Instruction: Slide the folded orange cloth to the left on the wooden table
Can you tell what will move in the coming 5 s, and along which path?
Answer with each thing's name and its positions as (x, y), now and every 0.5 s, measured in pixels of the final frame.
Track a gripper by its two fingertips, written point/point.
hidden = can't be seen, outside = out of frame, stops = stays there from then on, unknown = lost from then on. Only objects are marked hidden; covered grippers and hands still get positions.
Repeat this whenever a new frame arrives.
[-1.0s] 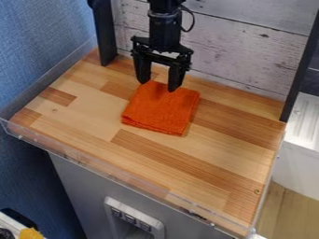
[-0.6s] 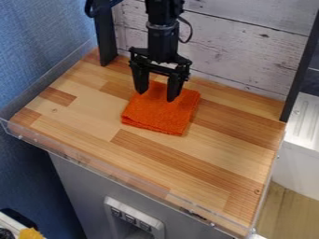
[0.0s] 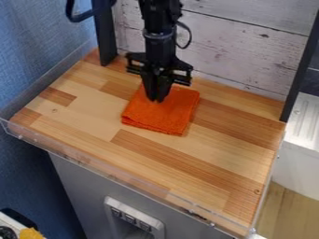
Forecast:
folded orange cloth: (161, 108) (161, 108) (161, 108) (161, 108) (154, 109) (136, 114) (124, 117) (120, 115) (118, 113) stops
black robot gripper: (153, 100)/(159, 102) (154, 106)/(160, 108) (152, 109)/(157, 110) (145, 109)/(150, 111) (131, 114)/(137, 115) (112, 120)/(118, 121) (100, 120)/(105, 121) (97, 113)/(102, 114) (99, 96)/(108, 98) (108, 61)/(129, 67) (114, 41)/(141, 49)

